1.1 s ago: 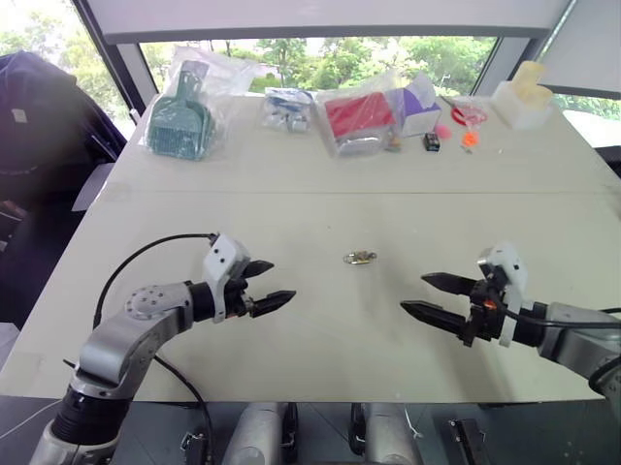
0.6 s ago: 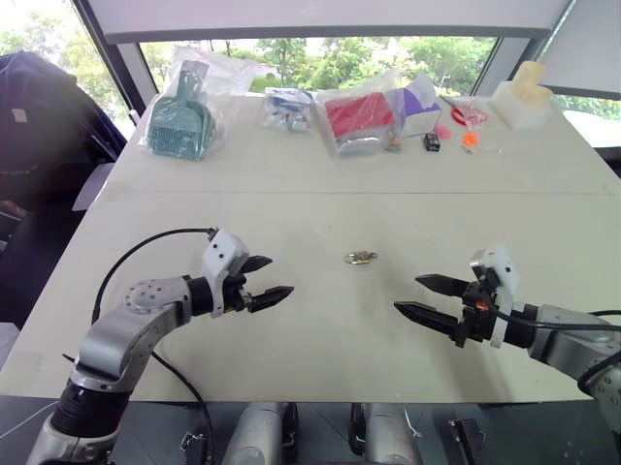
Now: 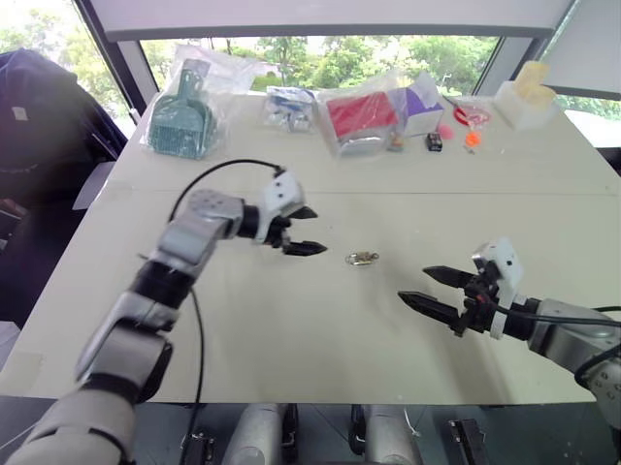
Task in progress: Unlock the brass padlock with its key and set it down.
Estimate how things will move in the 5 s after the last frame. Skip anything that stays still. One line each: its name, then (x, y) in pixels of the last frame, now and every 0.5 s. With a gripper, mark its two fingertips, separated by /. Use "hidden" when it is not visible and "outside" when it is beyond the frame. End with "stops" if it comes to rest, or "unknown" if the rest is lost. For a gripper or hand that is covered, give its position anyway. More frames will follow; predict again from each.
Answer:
brass padlock: (357, 258) (357, 258) (363, 257) (367, 238) (372, 198) (382, 194) (384, 185) (379, 172) (382, 182) (392, 196) (396, 196)
small silver key: (373, 256) (373, 256) (377, 256) (382, 236) (390, 193) (400, 190) hidden hidden hidden (415, 194) (421, 194)
left gripper: (318, 216)/(328, 249) (357, 240)/(363, 271) (364, 247)/(368, 266) (370, 231)/(374, 246) (376, 189)/(378, 206) (389, 183)/(393, 201) (389, 175)/(391, 192) (384, 162)/(385, 178) (391, 171)/(390, 190) (404, 185)/(399, 206) (408, 185)/(403, 206)
right gripper: (422, 269)/(397, 293) (425, 269)/(395, 288) (423, 262)/(392, 280) (415, 237)/(391, 243) (399, 193)/(396, 176) (397, 192)/(393, 175) (398, 183)/(397, 172) (394, 173)/(393, 163) (399, 178)/(397, 166) (394, 197)/(388, 186) (393, 204)/(388, 194)

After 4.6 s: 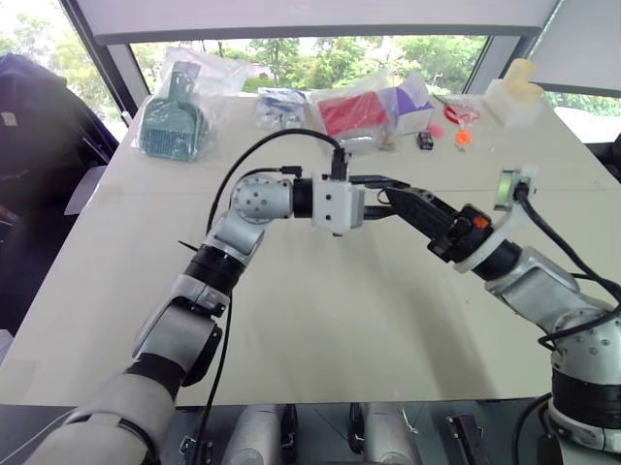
left gripper: (410, 185)/(405, 207) (407, 184)/(403, 206) (405, 184)/(402, 206) (404, 183)/(401, 209) (390, 170)/(394, 206) (365, 153)/(377, 196) (344, 157)/(358, 196) (366, 145)/(382, 182) (367, 164)/(381, 202) (366, 158)/(381, 195) (371, 154)/(386, 192)

